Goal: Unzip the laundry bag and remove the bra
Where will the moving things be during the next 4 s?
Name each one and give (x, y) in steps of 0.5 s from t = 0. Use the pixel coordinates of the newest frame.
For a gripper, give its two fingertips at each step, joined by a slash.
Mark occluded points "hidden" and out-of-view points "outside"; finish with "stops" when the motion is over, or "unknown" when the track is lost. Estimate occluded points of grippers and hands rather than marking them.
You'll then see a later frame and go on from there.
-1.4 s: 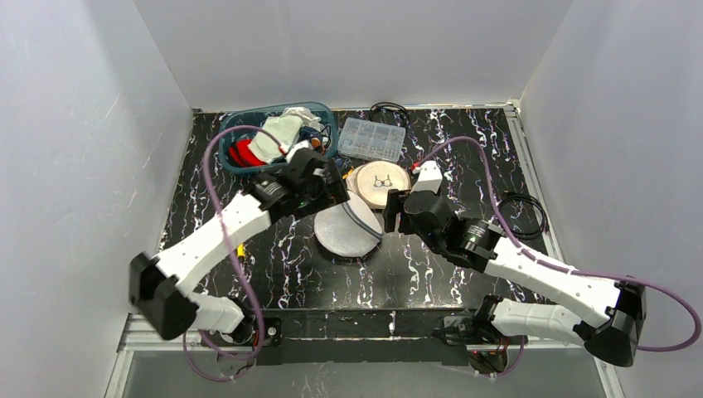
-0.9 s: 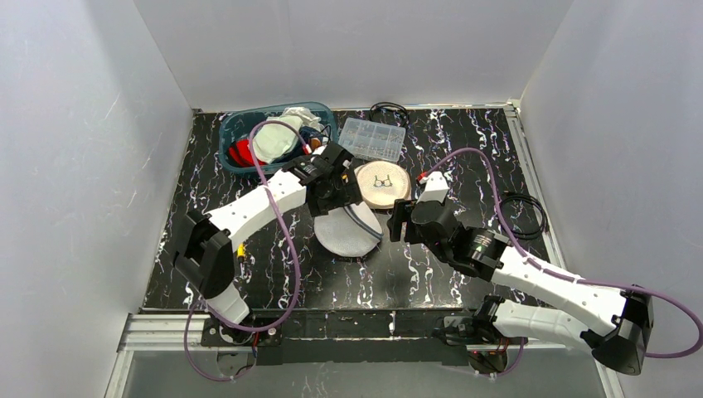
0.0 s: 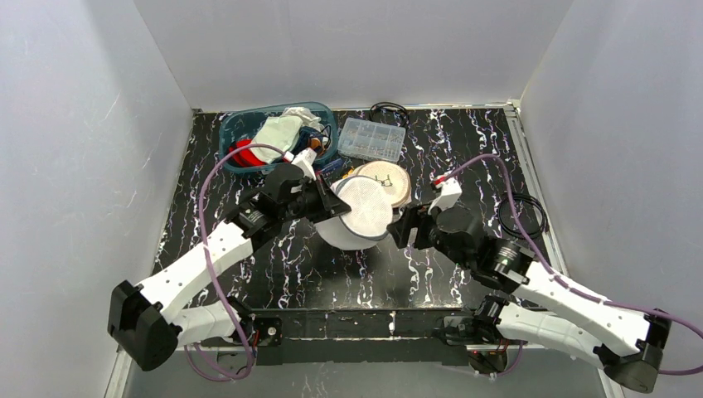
round white mesh laundry bag: (355, 213) (364, 230) (361, 238) (360, 237) (363, 230) (364, 236) (365, 239) (348, 238) (338, 240)
robot's left gripper: (349, 208)/(350, 207) (355, 236)/(356, 236) (348, 241)/(348, 240) (348, 234)/(348, 234) (348, 234)/(348, 233) (349, 244)/(350, 244) (344, 247)/(346, 245) (321, 250)/(339, 242) (310, 250)/(335, 241)
robot's right gripper: (388, 225)/(413, 220) (385, 224)/(403, 217) (374, 231)/(397, 226) (380, 241)/(395, 246) (385, 231)/(386, 231) (391, 245)/(392, 245) (389, 249)/(400, 250) (396, 239)/(419, 240) (395, 237)/(417, 235)

